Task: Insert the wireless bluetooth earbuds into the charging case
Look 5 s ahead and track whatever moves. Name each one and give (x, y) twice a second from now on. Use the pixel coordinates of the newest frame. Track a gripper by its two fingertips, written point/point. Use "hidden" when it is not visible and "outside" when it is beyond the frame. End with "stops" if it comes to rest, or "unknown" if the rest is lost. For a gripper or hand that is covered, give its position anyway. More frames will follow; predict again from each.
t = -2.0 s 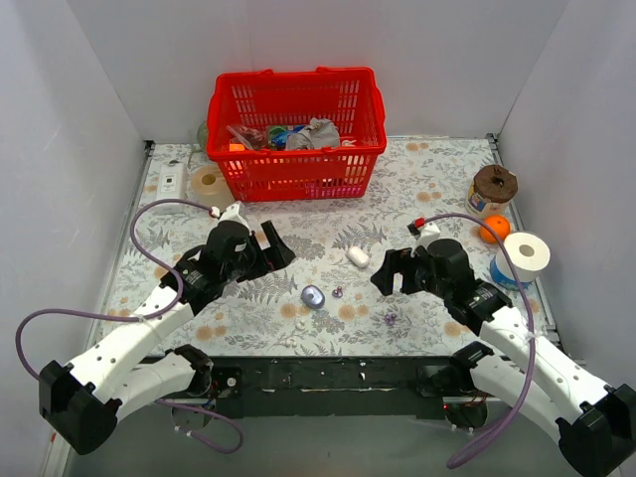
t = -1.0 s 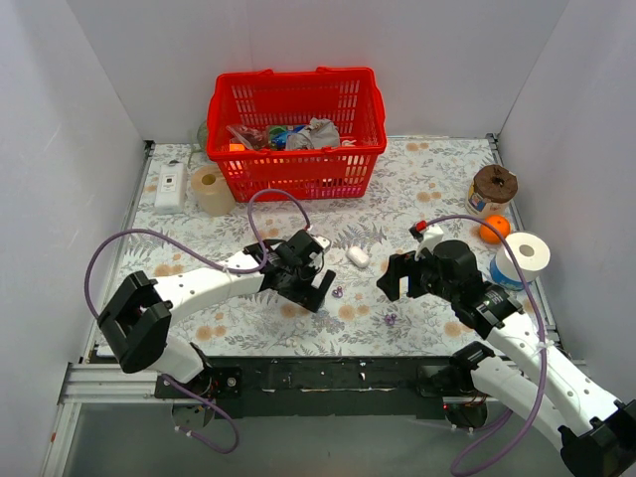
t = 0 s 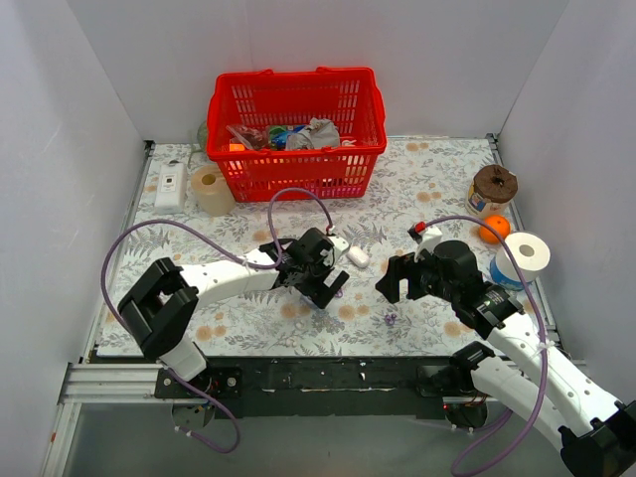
purple charging case: (313, 296) hidden hidden hidden hidden (319, 280) (319, 276) stops
robot's left gripper: (301, 278)/(328, 301) (297, 287)/(323, 310) (299, 287)/(323, 309) (303, 290)/(320, 306) (318, 274)/(334, 291) (319, 267)/(332, 289) (320, 268)/(333, 292) (319, 266)/(333, 290) stops
robot's right gripper: (377, 284)/(403, 274) (377, 285)/(403, 275) (379, 286)/(404, 276) (379, 286)/(404, 276) (377, 258)/(401, 250) (343, 275)/(365, 258) (319, 284)/(342, 268) (318, 280)/(342, 266) (321, 274)/(345, 261) (326, 268)/(351, 256) (325, 270)/(340, 262)

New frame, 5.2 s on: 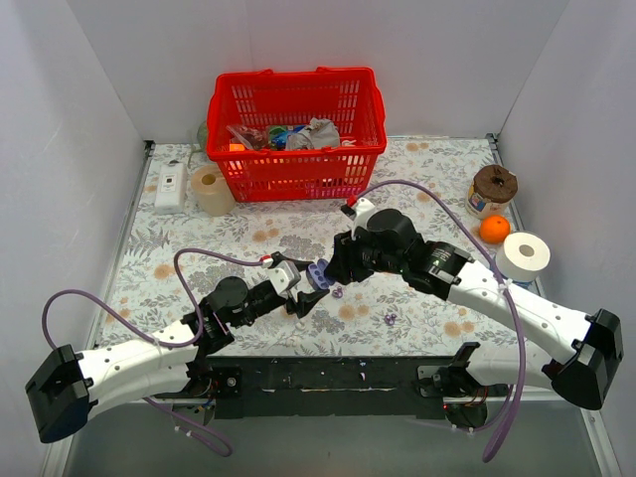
purple charging case: (320, 274) (329, 268) (342, 260) (344, 262) (337, 268) (334, 270) (333, 271) (330, 271) (310, 269) (294, 268) (291, 268)
robot's left gripper: (314, 265)/(329, 289) (315, 259)/(332, 285) (313, 251)/(337, 281) (328, 273)/(332, 302) (336, 277)/(336, 296) (336, 277)/(337, 289) (336, 276)/(336, 291) (336, 279)/(336, 289) (320, 274)/(323, 284) (299, 274)/(304, 283) (296, 274)/(301, 282)
robot's right gripper: (325, 271)/(335, 265) (332, 267)/(332, 267) (344, 250)/(344, 250) (353, 249)/(353, 249) (342, 259)/(342, 259) (338, 259)/(338, 259) (337, 259)/(337, 259) (336, 262)/(336, 262) (333, 266)/(355, 234) (371, 299)/(391, 288) (373, 304)/(392, 297)

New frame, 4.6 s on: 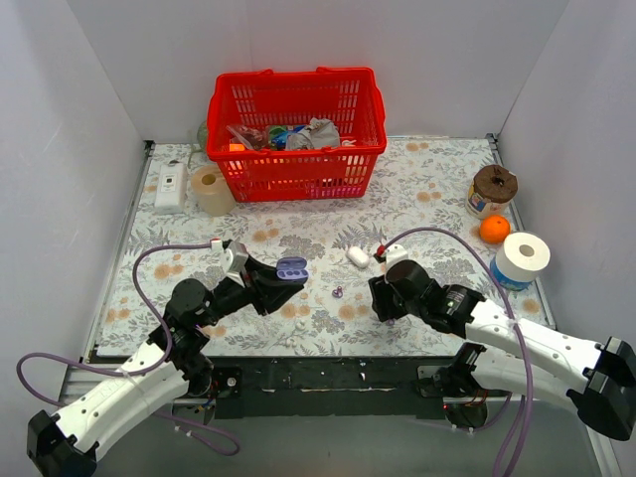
purple earbud: (391, 319) hidden hidden hidden hidden hidden hidden hidden hidden hidden (392, 297)
robot's right gripper: (373, 306)/(390, 297) (376, 305)/(394, 300) (387, 321)/(395, 320) (392, 327)/(392, 327) (389, 310)/(389, 310) (379, 294)/(394, 290) (384, 304)/(398, 299) (383, 307)/(397, 301) (389, 304)/(396, 302) (392, 300)/(392, 300) (386, 283)/(386, 283)

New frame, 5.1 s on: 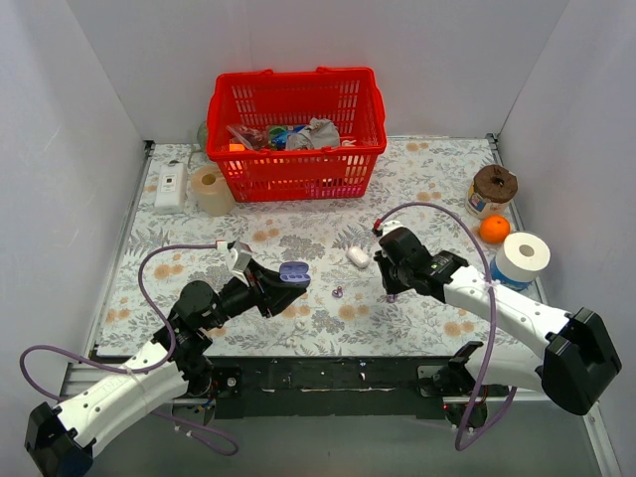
robot's right gripper: (385, 283)/(388, 282) (384, 295)/(404, 290) (383, 301)/(400, 299) (406, 292)/(406, 292) (400, 293)/(400, 293) (387, 301)/(387, 301) (371, 297)/(371, 297) (369, 294)/(379, 290) (370, 298)/(379, 294) stops

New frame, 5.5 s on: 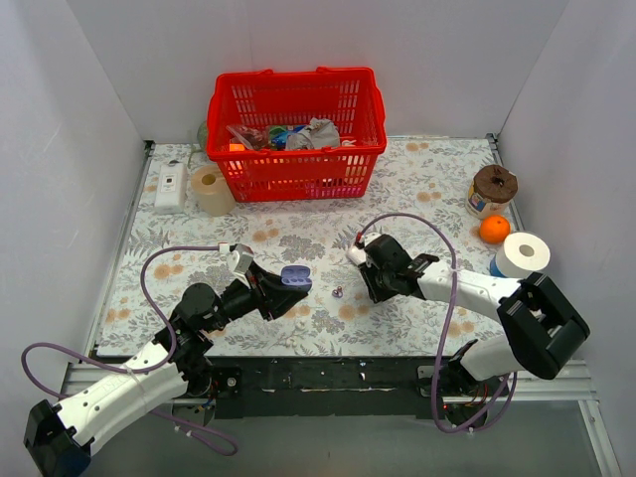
robot's right gripper: (371, 295)/(378, 291) (372, 288)/(372, 288) (366, 282)/(372, 279) (365, 286)/(373, 282) (364, 288)/(371, 285) (366, 287)/(366, 287) (360, 282)/(370, 278) (361, 278)/(370, 275) (357, 279)/(368, 275) (359, 274)/(368, 272) (360, 275)/(362, 275)

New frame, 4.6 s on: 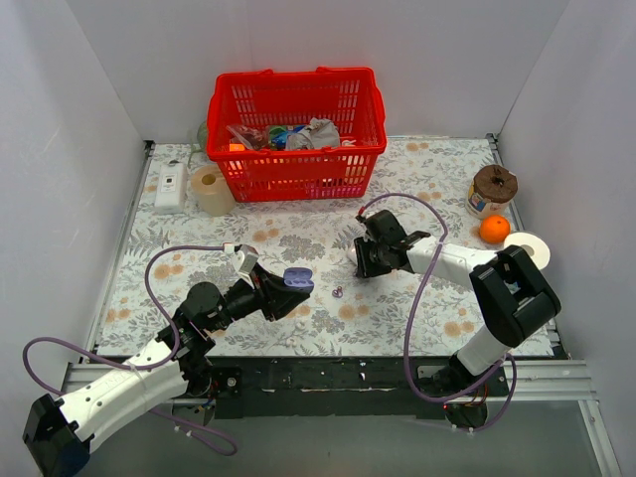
purple earbud: (338, 292) (338, 292) (338, 292) (338, 292) hidden hidden hidden hidden hidden (356, 289) (353, 285)
robot's right gripper: (359, 274)/(367, 272) (360, 275)/(361, 275) (351, 289)/(359, 286) (344, 293)/(352, 289) (334, 292)/(345, 287) (336, 290)/(341, 287) (350, 288)/(353, 285) (350, 296)/(362, 286) (362, 291)/(370, 290) (357, 290)/(367, 291) (354, 286)/(362, 286)

